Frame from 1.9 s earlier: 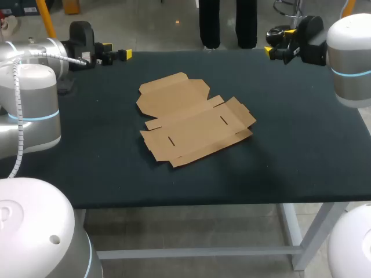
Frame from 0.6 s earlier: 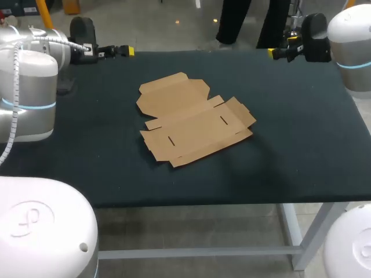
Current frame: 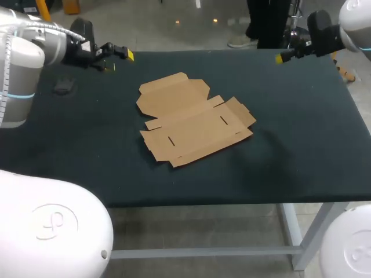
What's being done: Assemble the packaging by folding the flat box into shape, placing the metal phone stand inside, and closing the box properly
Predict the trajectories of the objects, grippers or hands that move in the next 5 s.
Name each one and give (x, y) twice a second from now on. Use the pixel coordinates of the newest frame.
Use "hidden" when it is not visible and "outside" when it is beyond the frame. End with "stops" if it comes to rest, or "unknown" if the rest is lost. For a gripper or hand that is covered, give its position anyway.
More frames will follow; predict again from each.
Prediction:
robot's left gripper: (119, 61) (118, 70) (118, 69) (117, 78) (118, 86) (117, 89) (118, 91) (117, 92) (117, 94) (116, 97) (115, 98)
robot's right gripper: (290, 57) (292, 64) (292, 63) (290, 71) (276, 83) (263, 92) (252, 101) (246, 106) (239, 109) (240, 110) (241, 115)

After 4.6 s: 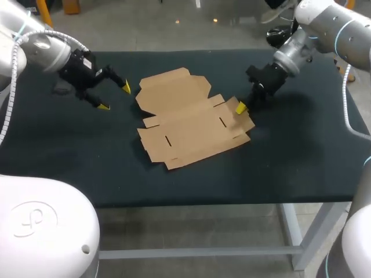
flat brown cardboard box: (191, 120) (190, 121) (189, 122) (188, 122) (187, 122) (187, 122) (192, 126) (190, 129) (188, 129) (186, 127) (184, 126)
robot's left gripper: (116, 97) (115, 98) (115, 98) (113, 98) (114, 97) (118, 96) (117, 98) (114, 101) stops
robot's right gripper: (241, 112) (241, 116) (240, 122) (246, 118) (241, 116) (236, 114) (241, 115) (239, 121) (239, 124) (238, 127) (237, 129)

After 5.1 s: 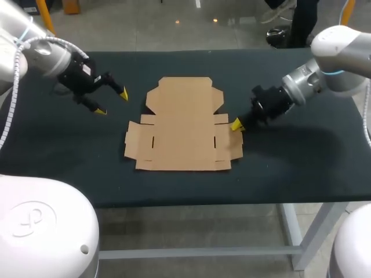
robot's left gripper: (113, 103) (114, 103) (114, 103) (114, 102) (113, 106) (112, 109) (111, 111) (116, 110) (125, 113) (126, 118) (126, 122)
robot's right gripper: (236, 129) (234, 129) (235, 128) (252, 114) (264, 98) (263, 95) (260, 95) (256, 98) (244, 102) (237, 109) (231, 116)

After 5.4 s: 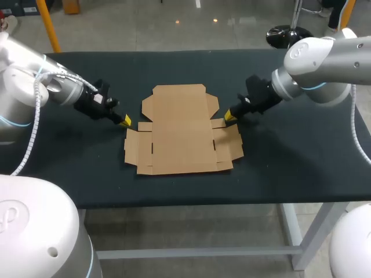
robot's left gripper: (126, 122) (127, 122) (127, 123) (130, 126) (134, 127) (135, 127) (136, 126) (139, 125) (140, 123) (144, 123) (147, 123)
robot's right gripper: (230, 118) (231, 121) (229, 121) (228, 122) (228, 122) (226, 120) (225, 119) (223, 119) (220, 117) (218, 116) (215, 117)

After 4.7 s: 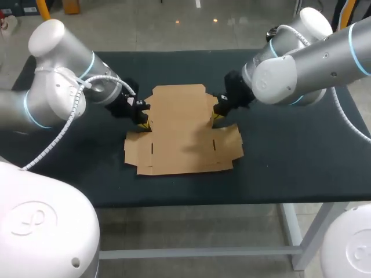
robot's left gripper: (145, 123) (148, 124) (150, 124) (152, 124) (153, 125) (154, 126) (155, 126) (149, 120) (138, 115) (129, 114) (120, 125)
robot's right gripper: (217, 116) (214, 118) (212, 118) (211, 118) (209, 122) (208, 124) (208, 124) (215, 116) (226, 112) (239, 110) (250, 117)

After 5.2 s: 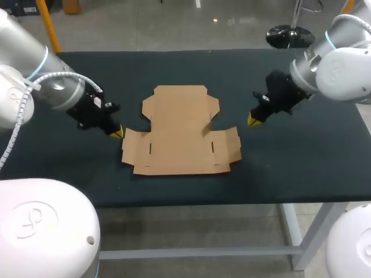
robot's left gripper: (118, 133) (112, 155) (113, 174) (116, 182) (124, 184) (127, 182) (124, 179) (126, 177) (129, 176) (130, 175) (133, 174)
robot's right gripper: (253, 122) (259, 141) (257, 159) (253, 170) (248, 173) (246, 175) (244, 174) (241, 173) (238, 172) (234, 171) (233, 170)

